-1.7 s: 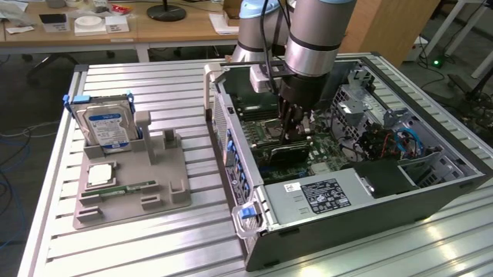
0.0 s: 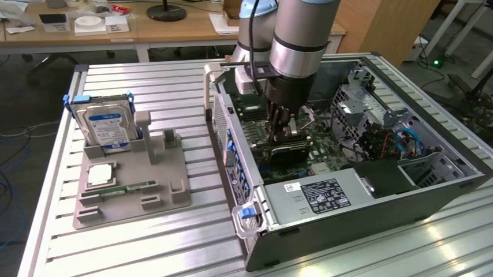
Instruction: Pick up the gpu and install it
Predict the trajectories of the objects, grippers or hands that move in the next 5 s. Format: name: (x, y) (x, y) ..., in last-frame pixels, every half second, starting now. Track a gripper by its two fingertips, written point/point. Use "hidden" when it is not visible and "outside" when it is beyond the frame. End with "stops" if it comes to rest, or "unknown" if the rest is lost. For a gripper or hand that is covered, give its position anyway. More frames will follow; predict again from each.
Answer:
gripper: (274, 145)/(274, 145) (269, 145)/(270, 145) (269, 144)/(269, 144) (269, 142)/(269, 142) (266, 141)/(266, 141) (263, 141)/(263, 141) (261, 141)/(261, 141) (259, 140)/(259, 140) (255, 140)/(255, 140) (252, 140)/(252, 140) (249, 140)/(249, 140)

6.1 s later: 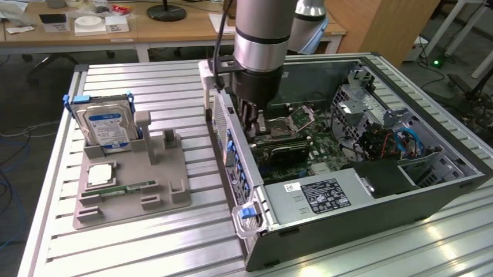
gripper: (248, 142)/(248, 142) (248, 144)/(248, 144) (248, 145)/(248, 146) (248, 146)/(248, 146) (255, 145)/(255, 145) (258, 146)/(258, 146) (257, 146)/(257, 146) (255, 145)/(255, 145) (252, 144)/(252, 144) (248, 145)/(248, 145) (247, 145)/(247, 145)

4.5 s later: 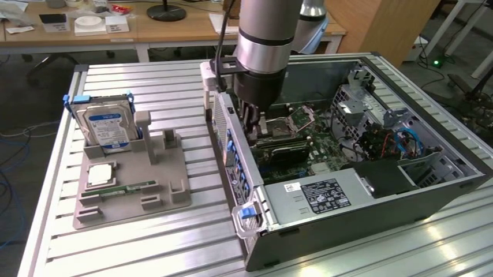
gripper: (248, 145)/(248, 145) (247, 145)/(247, 145) (247, 148)/(247, 148) (252, 149)/(252, 149) (258, 148)/(258, 148) stops

